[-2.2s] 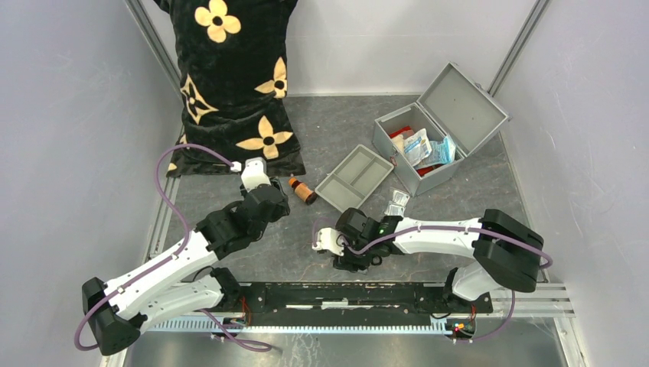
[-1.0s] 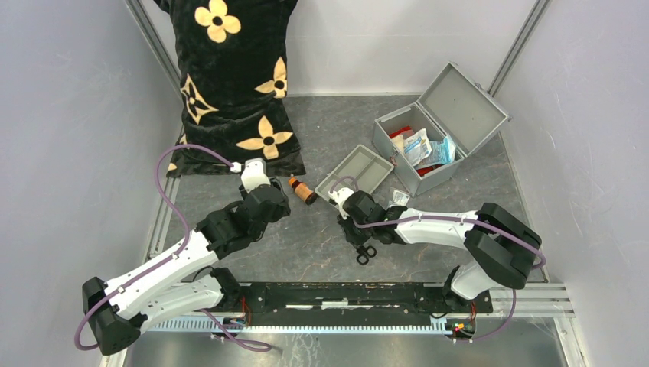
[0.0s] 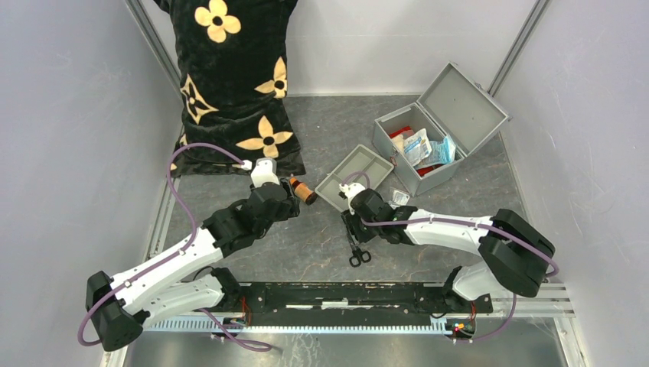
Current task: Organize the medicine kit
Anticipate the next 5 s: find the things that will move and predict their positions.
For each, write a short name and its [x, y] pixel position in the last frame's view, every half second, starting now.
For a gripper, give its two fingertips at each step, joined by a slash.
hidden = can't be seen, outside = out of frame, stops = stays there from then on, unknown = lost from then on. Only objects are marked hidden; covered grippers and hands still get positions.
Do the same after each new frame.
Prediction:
black-handled scissors: [356, 249] [356, 249] [356, 249] [356, 249] [356, 249] [360, 249] [368, 249] [369, 247] [323, 241] stops
robot's left gripper: [282, 200]/[298, 198] [277, 199]/[294, 197] [273, 199]/[291, 196] [273, 199]/[291, 196] [273, 199]/[291, 196] [274, 200]/[292, 197] [291, 209]/[308, 208] [315, 217]/[330, 219] [311, 216]/[326, 218] [256, 187]/[273, 181] [235, 186]/[253, 178]
robot's right gripper: [349, 236]/[357, 230] [361, 199]/[388, 186] [353, 222]/[376, 207] [343, 242]/[361, 231] [345, 241]/[358, 233] [345, 233]/[346, 233] [357, 233]/[357, 233] [368, 225]/[368, 225] [365, 217]/[366, 216] [319, 229]/[327, 218] [310, 243]/[316, 229]

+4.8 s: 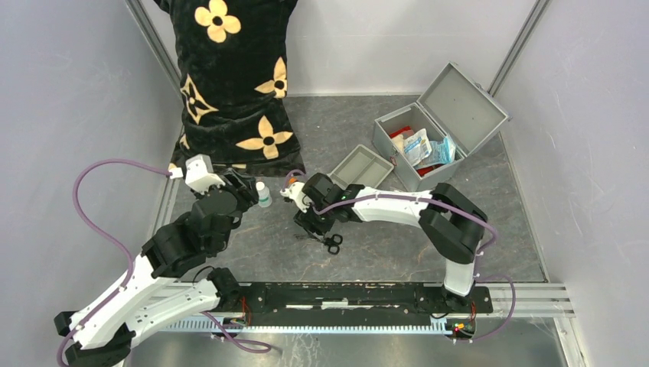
black-handled scissors: [323, 241] [323, 241] [323, 241] [334, 237] [337, 230] [339, 225] [339, 225] stops
robot's left gripper: [236, 185]/[253, 177] [235, 186]/[253, 178] [236, 186]/[254, 178] [237, 186]/[257, 178] [258, 187]/[278, 183] [262, 187]/[282, 183] [262, 188]/[282, 183] [262, 188]/[282, 183] [275, 195]/[295, 192] stops
robot's right gripper: [310, 236]/[317, 223] [311, 243]/[314, 233] [314, 237]/[314, 237] [324, 230]/[324, 230] [333, 215]/[333, 215] [323, 225]/[331, 215] [325, 225]/[333, 213] [330, 220]/[330, 220] [334, 219]/[334, 219] [334, 225]/[337, 221] [329, 231]/[336, 223]

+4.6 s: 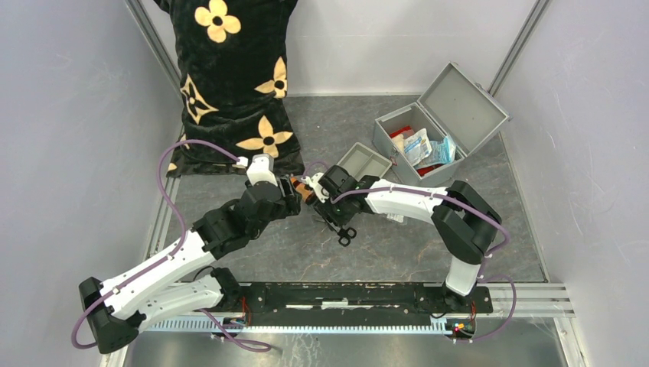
black-handled scissors: [341, 230] [341, 230] [340, 231] [340, 231] [340, 231] [341, 233] [343, 235] [354, 244] [360, 243] stops
robot's left gripper: [280, 197]/[300, 194] [279, 196]/[299, 193] [278, 199]/[298, 197] [280, 208]/[299, 206] [280, 207]/[299, 206] [278, 207]/[298, 205] [283, 212]/[302, 211] [294, 216]/[313, 216] [321, 232]/[337, 237] [338, 237]/[353, 244] [344, 238]/[352, 241]
robot's right gripper: [331, 228]/[337, 220] [332, 227]/[334, 224] [334, 223]/[334, 223] [333, 223]/[333, 223] [323, 220]/[329, 214] [328, 221]/[332, 217] [331, 220]/[332, 220] [354, 236]/[354, 236] [365, 229]/[365, 229] [366, 226]/[366, 226] [361, 229]/[370, 227]

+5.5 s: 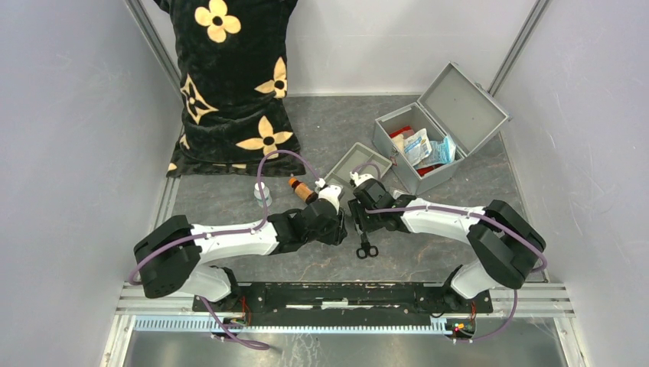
robot's left gripper: [337, 230]/[346, 232] [330, 226]/[339, 228] [320, 221]/[331, 223] [313, 224]/[326, 225] [316, 228]/[331, 229] [321, 231]/[336, 234] [347, 247]/[362, 252] [364, 251]/[377, 255] [343, 247]/[356, 250] [328, 242]/[342, 244] [330, 243]/[345, 245]

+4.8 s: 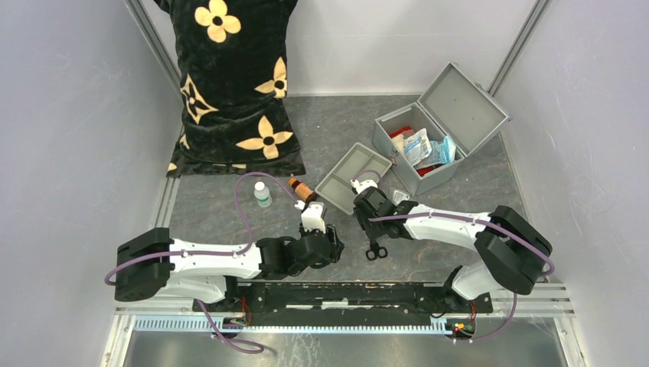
black-handled scissors: [373, 244] [373, 244] [371, 247] [370, 247] [371, 245] [381, 225] hidden hidden hidden hidden hidden
robot's left gripper: [328, 242]/[343, 244] [343, 247]/[357, 249] [355, 253]/[369, 256] [367, 254]/[376, 255] [367, 253]/[367, 253] [374, 240]/[374, 240] [402, 151]/[402, 151] [406, 144]/[415, 144] [367, 134]/[380, 133] [336, 164]/[351, 164] [333, 163]/[349, 163]
robot's right gripper: [366, 231]/[374, 227] [367, 228]/[369, 227] [366, 230]/[367, 230] [365, 231]/[367, 230] [366, 227]/[370, 226] [394, 176]/[408, 175] [428, 174]/[443, 176] [429, 177]/[445, 179] [424, 154]/[445, 155] [438, 153]/[459, 156] [439, 150]/[450, 151]

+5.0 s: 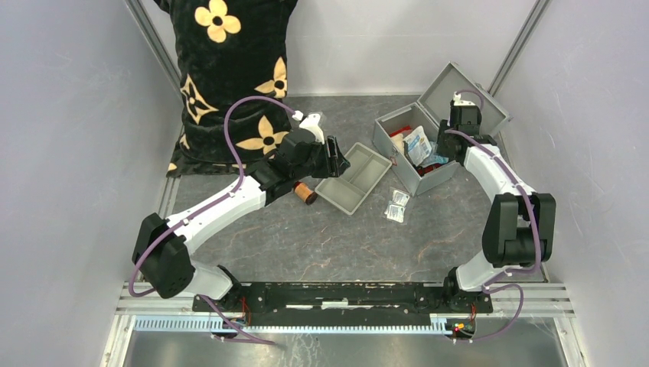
blue plastic packet: [437, 154] [434, 127] [429, 108] [421, 133] [422, 148] [424, 152] [425, 154] [424, 155] [426, 155] hidden [426, 155]
robot's left gripper: [333, 163]/[348, 163] [331, 161]/[347, 161] [329, 160]/[345, 160] [325, 162]/[341, 162] [325, 163]/[341, 163] [322, 166]/[339, 166] [322, 166]/[338, 166] [321, 166]/[337, 167] [311, 163]/[328, 162] [274, 169]/[292, 166] [232, 172]/[252, 165]
robot's right gripper: [439, 150]/[448, 151] [447, 127]/[447, 127] [445, 103]/[445, 103] [425, 137]/[435, 141] [427, 116]/[446, 118] [414, 132]/[427, 131] [415, 143]/[431, 142] [408, 144]/[424, 143] [420, 115]/[440, 114] [360, 151]/[376, 144] [303, 185]/[313, 173]

